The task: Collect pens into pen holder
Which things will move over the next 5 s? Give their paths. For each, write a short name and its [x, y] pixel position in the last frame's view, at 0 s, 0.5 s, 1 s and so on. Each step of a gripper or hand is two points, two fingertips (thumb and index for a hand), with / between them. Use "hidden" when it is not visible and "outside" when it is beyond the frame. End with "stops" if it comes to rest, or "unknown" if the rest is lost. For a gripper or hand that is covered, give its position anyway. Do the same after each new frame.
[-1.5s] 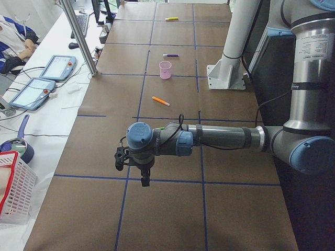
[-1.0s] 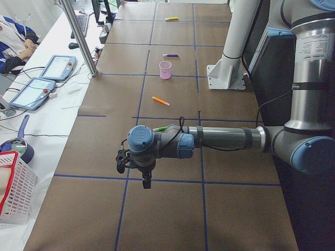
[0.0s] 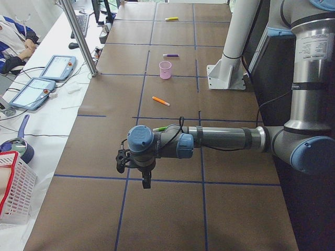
robot's left gripper: [149, 184]/[149, 165] [148, 181]/[149, 162] [143, 162]/[147, 145] [141, 142]/[146, 128] [145, 134]/[148, 121] [155, 129]/[155, 118] [160, 130]/[159, 119] [160, 134]/[159, 123] stops

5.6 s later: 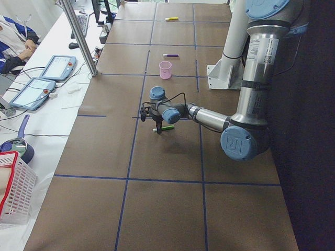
green pen: [164, 129] [163, 127] [161, 119] [155, 95] [153, 80] [155, 69] [156, 59] [158, 58] [159, 59] [161, 63] [163, 67]
robot's left gripper: [160, 133]/[159, 126] [160, 130]/[160, 128] [158, 125]/[158, 123] [152, 103]/[152, 101] [143, 69]/[144, 67] [147, 59]/[148, 57] [152, 55]/[154, 53] [154, 54]/[156, 52] [157, 56]/[158, 55] [157, 61]/[160, 57] [155, 60]/[162, 51]

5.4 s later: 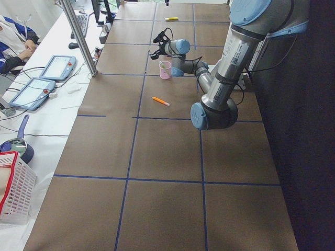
yellow pen: [172, 19] [172, 19] [172, 19] [172, 19] [172, 19] [172, 19] [168, 16] [162, 11] [155, 6] [151, 16] [152, 32]
robot's left gripper: [151, 56]/[159, 47] [151, 59]/[159, 50] [151, 60]/[159, 51] [151, 61]/[159, 52] [151, 62]/[159, 53] [151, 63]/[159, 54] [151, 63]/[159, 54] [150, 71]/[157, 63] [150, 83]/[157, 73] [150, 87]/[156, 77] [150, 89]/[157, 79]
robot's right gripper: [168, 7]/[167, 4] [170, 13]/[168, 10] [169, 17]/[167, 14] [170, 20]/[168, 16] [169, 21]/[168, 17] [168, 20]/[167, 19] [166, 19]/[166, 18] [159, 10]/[159, 10] [150, 1]/[149, 1] [143, 12]/[143, 12] [149, 31]/[148, 31]

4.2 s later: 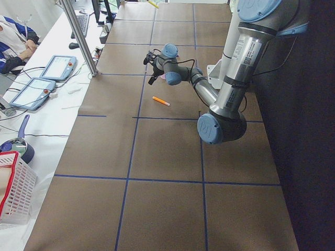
yellow pen: [152, 4] [150, 26] [154, 37] [158, 47] [163, 58] hidden hidden hidden hidden hidden hidden
robot's left gripper: [150, 85]/[157, 76] [150, 88]/[156, 78] [150, 89]/[157, 80] [151, 92]/[157, 82] [151, 92]/[157, 83] [151, 94]/[157, 85] [151, 94]/[157, 85] [151, 94]/[157, 85] [155, 95]/[160, 86] [155, 98]/[159, 89] [153, 101]/[157, 92]
robot's right gripper: [146, 3]/[145, 3] [144, 21]/[144, 21] [154, 39]/[154, 39] [157, 49]/[157, 49] [158, 54]/[157, 53] [159, 57]/[158, 56] [162, 59]/[159, 56] [162, 55]/[158, 49] [161, 45]/[158, 39] [159, 35]/[158, 29] [158, 33]/[158, 28]

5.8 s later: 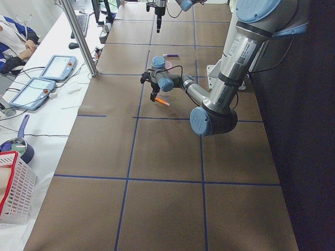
orange pen: [161, 101] [161, 101] [161, 101] [161, 101] [162, 100] [162, 94] [161, 80] [160, 66] [160, 60] [160, 61] [161, 63]
hand on the left: [30, 50]/[32, 53] [30, 50]/[32, 53] [30, 50]/[32, 53] [30, 50]/[32, 53] [28, 48]/[30, 51] [27, 46]/[29, 48] [25, 46]/[28, 48] [24, 46]/[26, 48] [24, 47]/[27, 49] [26, 49]/[29, 51] [28, 50]/[31, 53]
hand on the right: [28, 47]/[33, 51] [28, 47]/[33, 51] [28, 47]/[33, 51] [28, 47]/[33, 51] [28, 45]/[32, 49] [25, 41]/[27, 44] [21, 41]/[22, 45] [18, 42]/[18, 45] [18, 43]/[17, 46] [20, 44]/[21, 48] [23, 46]/[24, 49]
robot's left gripper: [154, 102]/[158, 93] [155, 102]/[159, 94] [155, 103]/[159, 95] [156, 103]/[158, 98] [157, 100]/[158, 99] [157, 92]/[157, 90] [153, 67]/[154, 65] [154, 52]/[155, 50] [156, 53]/[158, 51] [155, 52]/[156, 50] [155, 57]/[157, 55]

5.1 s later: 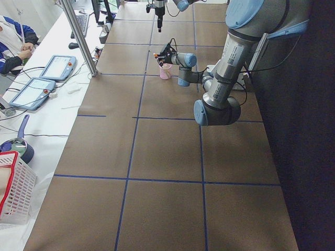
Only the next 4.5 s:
orange pen: [161, 63] [163, 66] [165, 69] stops
robot's left gripper: [156, 58]/[157, 56] [158, 59]/[160, 57] [158, 57]/[164, 48] [156, 53]/[163, 42] [152, 54]/[159, 44] [149, 63]/[155, 53] [148, 65]/[154, 55] stops
robot's right gripper: [160, 33]/[161, 27] [160, 33]/[161, 28] [161, 34]/[162, 29] [164, 41]/[164, 34] [166, 49]/[166, 43] [166, 55]/[166, 48] [166, 56]/[166, 50] [166, 58]/[166, 51] [167, 58]/[167, 52] [167, 58]/[167, 55]

